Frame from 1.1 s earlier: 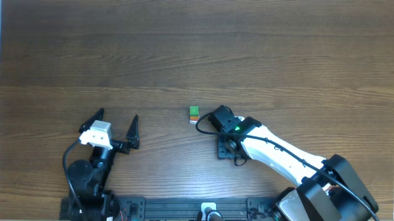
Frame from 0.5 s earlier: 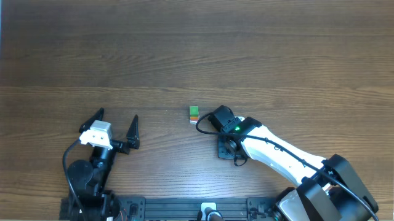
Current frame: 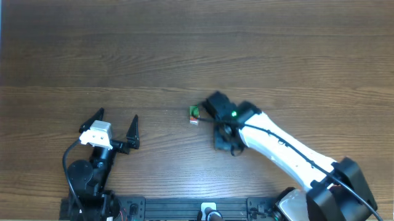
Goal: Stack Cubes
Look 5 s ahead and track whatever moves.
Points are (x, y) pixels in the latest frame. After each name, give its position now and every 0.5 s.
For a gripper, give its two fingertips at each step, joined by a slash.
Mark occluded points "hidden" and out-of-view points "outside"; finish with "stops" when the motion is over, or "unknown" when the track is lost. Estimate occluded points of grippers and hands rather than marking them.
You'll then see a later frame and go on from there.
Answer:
robot's right gripper: (226, 141)/(231, 141) (203, 99)/(208, 99) (197, 105)/(201, 104) (192, 103)/(197, 103) (192, 105)/(196, 105) (192, 107)/(197, 106) (192, 107)/(197, 107) (191, 106)/(196, 106) (192, 107)/(197, 107) (183, 107)/(205, 107) (180, 105)/(210, 102)

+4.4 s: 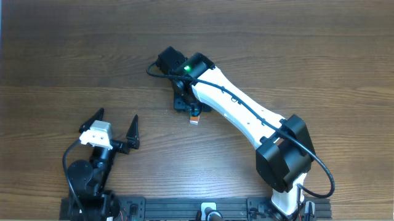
robot's right gripper: (186, 107)/(203, 107) (179, 106)/(209, 104) (226, 70)/(264, 67) (274, 103)/(311, 105) (273, 117)/(309, 116) (278, 116)/(311, 120) (266, 118)/(300, 114) (270, 114)/(305, 111) stops

